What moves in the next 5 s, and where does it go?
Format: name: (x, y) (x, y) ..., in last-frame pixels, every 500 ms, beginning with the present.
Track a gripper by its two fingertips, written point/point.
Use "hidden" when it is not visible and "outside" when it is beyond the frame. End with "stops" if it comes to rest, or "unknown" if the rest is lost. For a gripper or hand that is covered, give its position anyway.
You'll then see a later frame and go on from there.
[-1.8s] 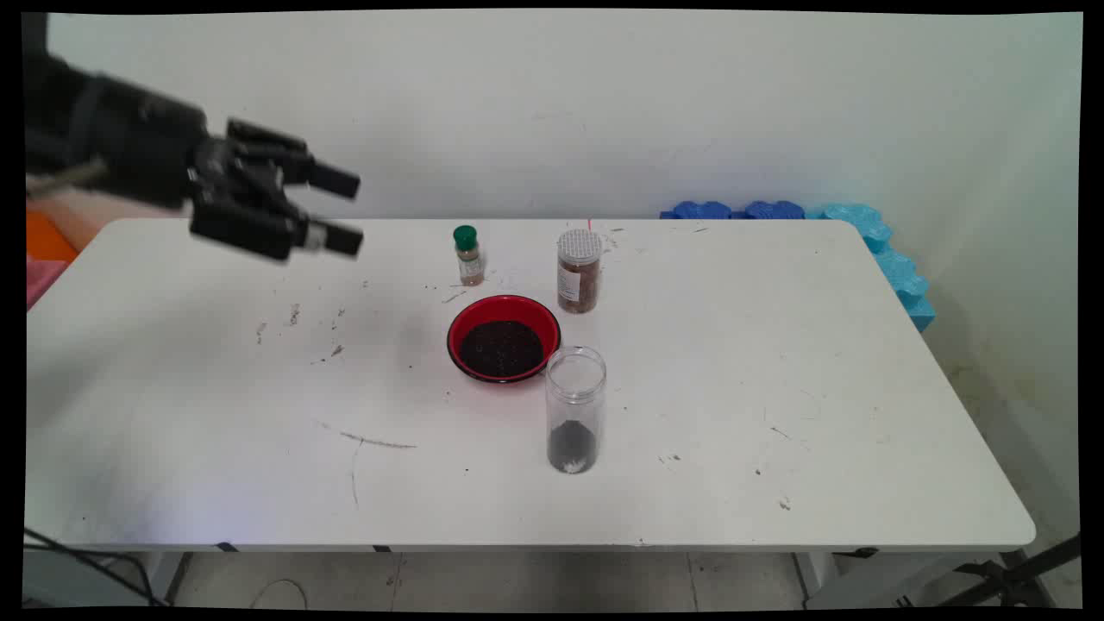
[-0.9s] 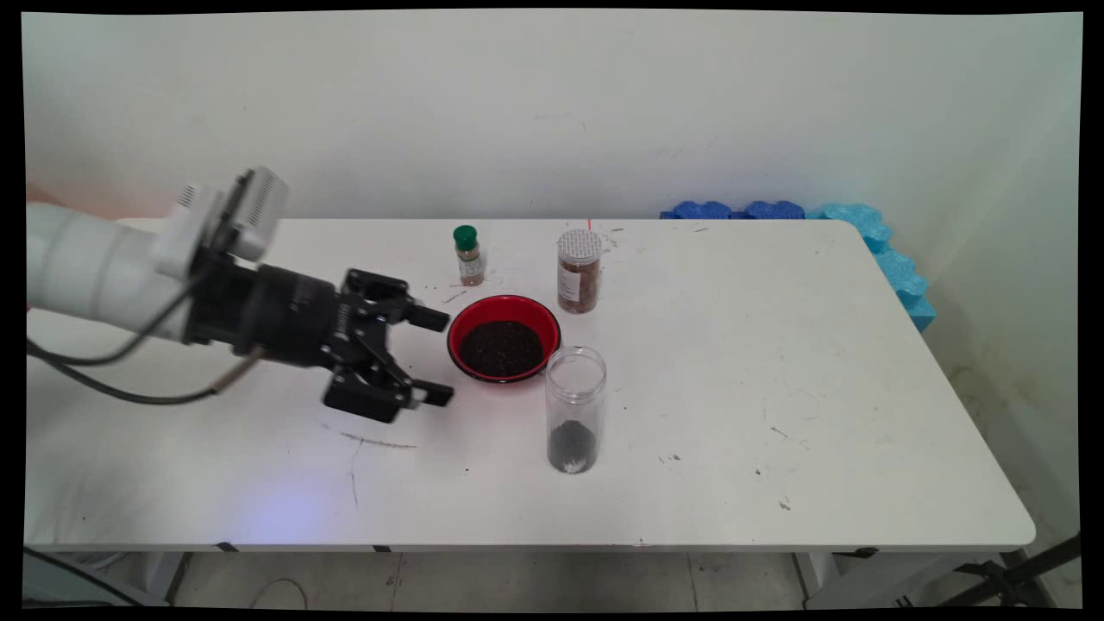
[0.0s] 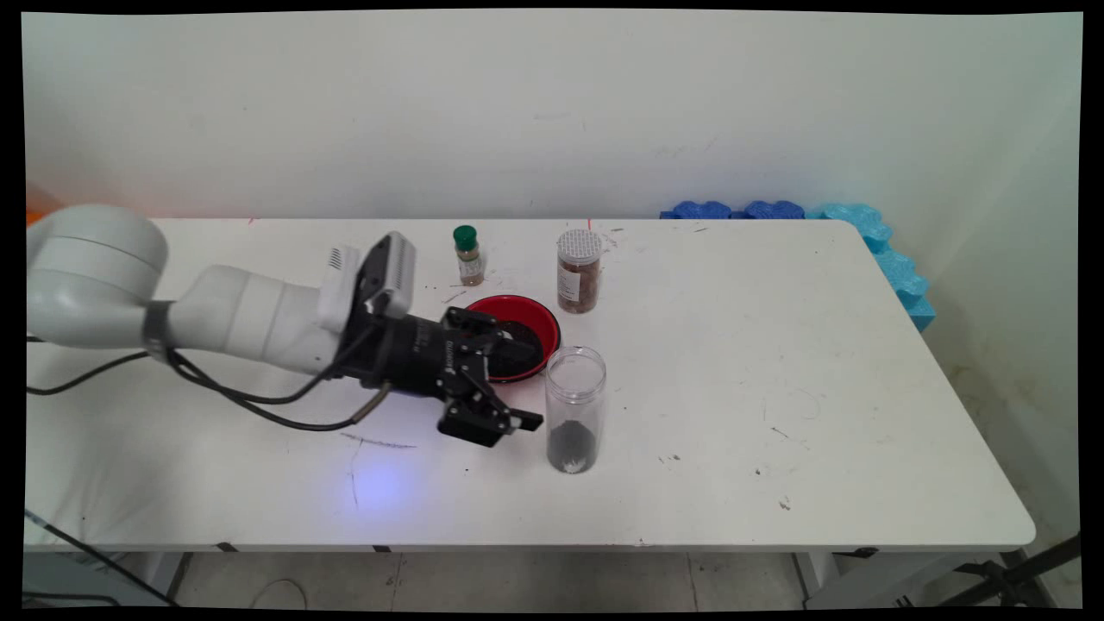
clear plastic jar: (574, 411) (574, 411) (576, 408) (578, 405) (580, 402) (560, 365) (541, 327) (519, 278) (505, 262) (504, 257) (507, 268)
black two-finger gripper: (535, 352)/(542, 423) (562, 362)/(568, 429) (574, 364)/(580, 425) (586, 367)/(592, 420) (597, 369)/(604, 416) (576, 327)/(585, 377) (555, 284)/(566, 335) (535, 238)/(543, 272) (525, 229)/(531, 239) (510, 236)/(528, 222) (506, 250)/(526, 225)

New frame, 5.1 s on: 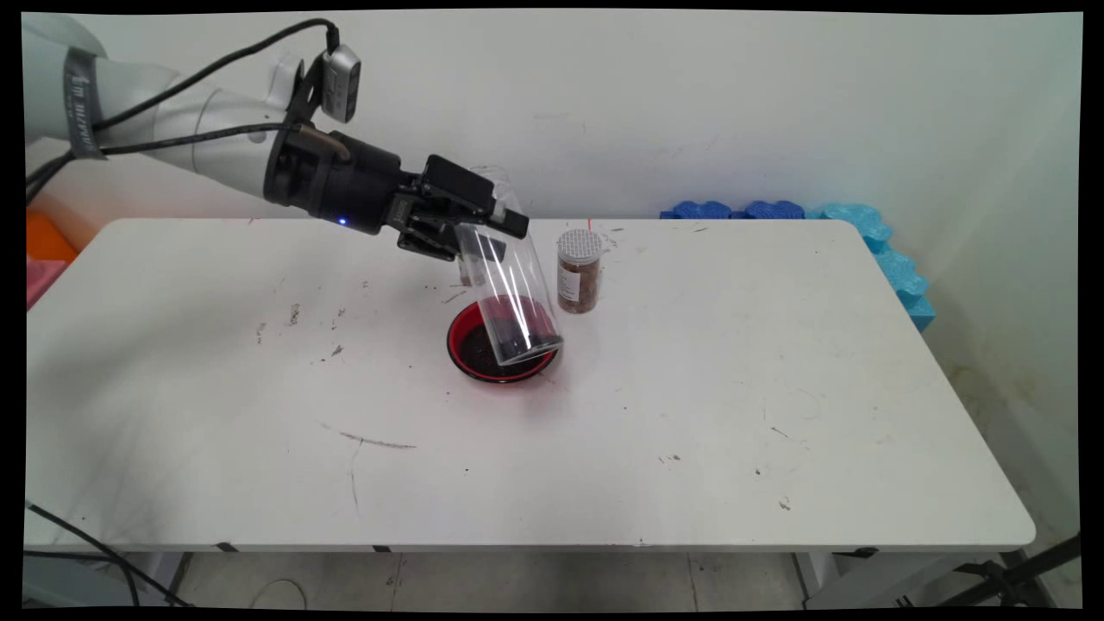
clear plastic jar: (507, 269) (518, 277) (529, 289) (544, 298) (561, 304) (571, 302) (572, 298) (571, 294) (570, 285) (569, 276) (568, 266)
black two-finger gripper: (505, 252)/(526, 226) (508, 262)/(533, 221) (515, 279)/(539, 233) (525, 297)/(552, 248) (539, 312)/(565, 260) (549, 317)/(570, 266) (553, 314)/(567, 267) (554, 310)/(562, 267) (559, 304)/(559, 263) (565, 298)/(557, 258) (571, 291)/(555, 254)

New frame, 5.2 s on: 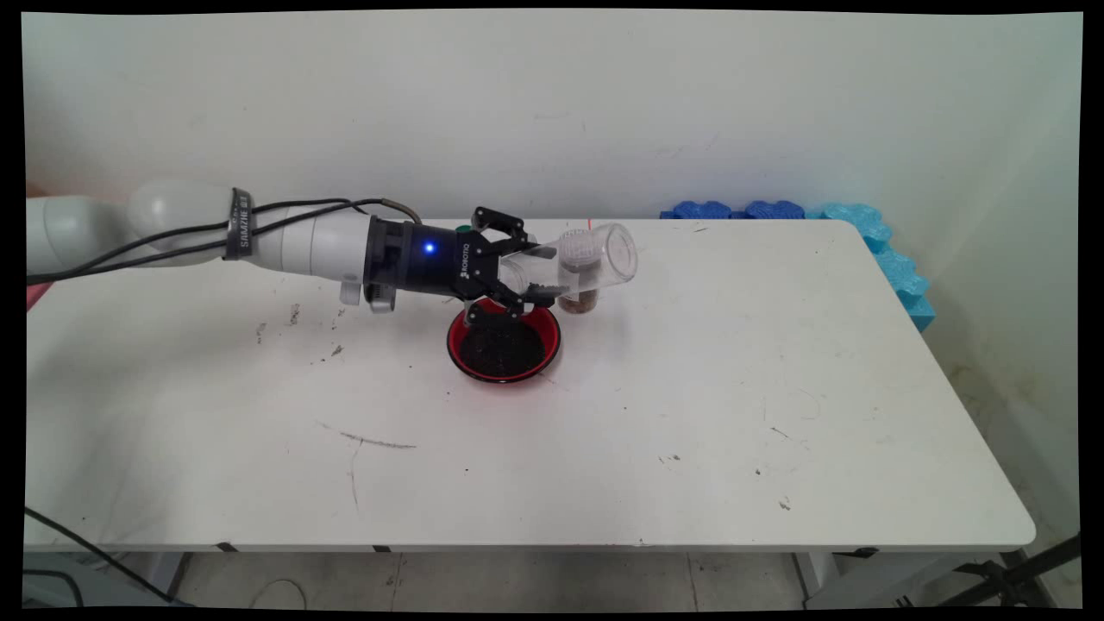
clear plastic jar: (568, 262) (568, 249) (568, 236) (568, 234) (568, 231) (565, 253) (563, 275) (558, 275) (552, 273) (548, 266) (545, 259)
black two-finger gripper: (569, 291)/(555, 252) (559, 288)/(555, 243) (557, 279)/(554, 235) (558, 278)/(554, 231) (559, 276)/(554, 228) (552, 285)/(556, 235) (546, 294)/(559, 242) (544, 277)/(559, 230) (542, 255)/(559, 216) (545, 242)/(560, 223) (549, 228)/(561, 230)

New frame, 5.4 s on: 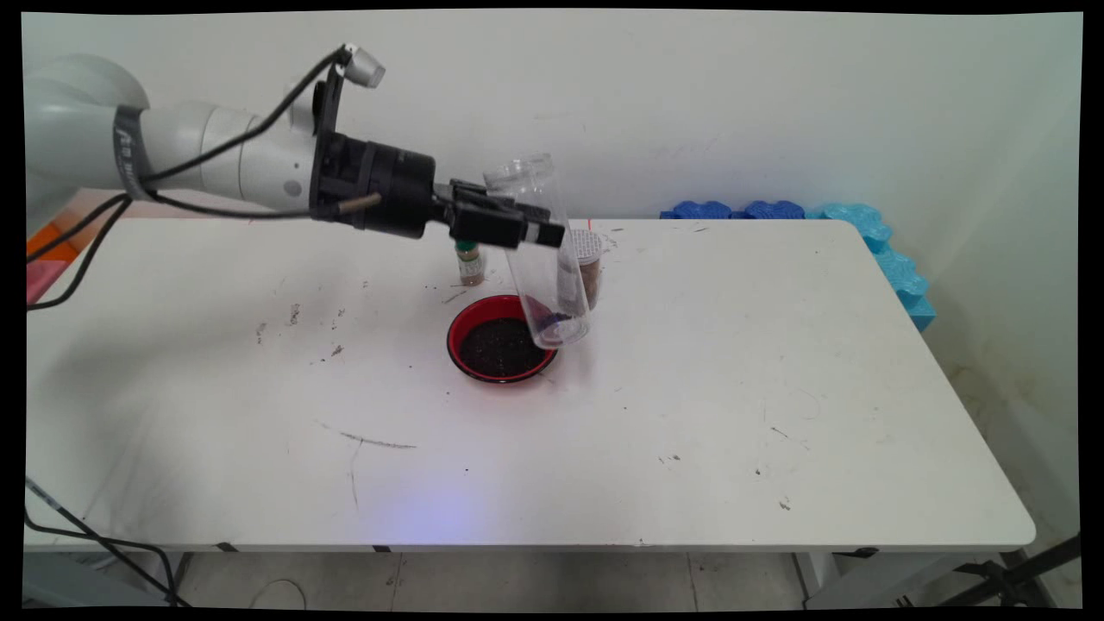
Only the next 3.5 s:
clear plastic jar: (542, 254) (544, 298) (555, 337) (564, 363) (565, 372) (566, 382) (562, 387) (559, 392)
black two-finger gripper: (552, 217)/(562, 236) (559, 258)/(568, 295) (566, 295)/(579, 347) (576, 323)/(586, 373) (578, 335)/(587, 384) (580, 346)/(588, 394) (577, 350)/(586, 400) (573, 352)/(581, 407)

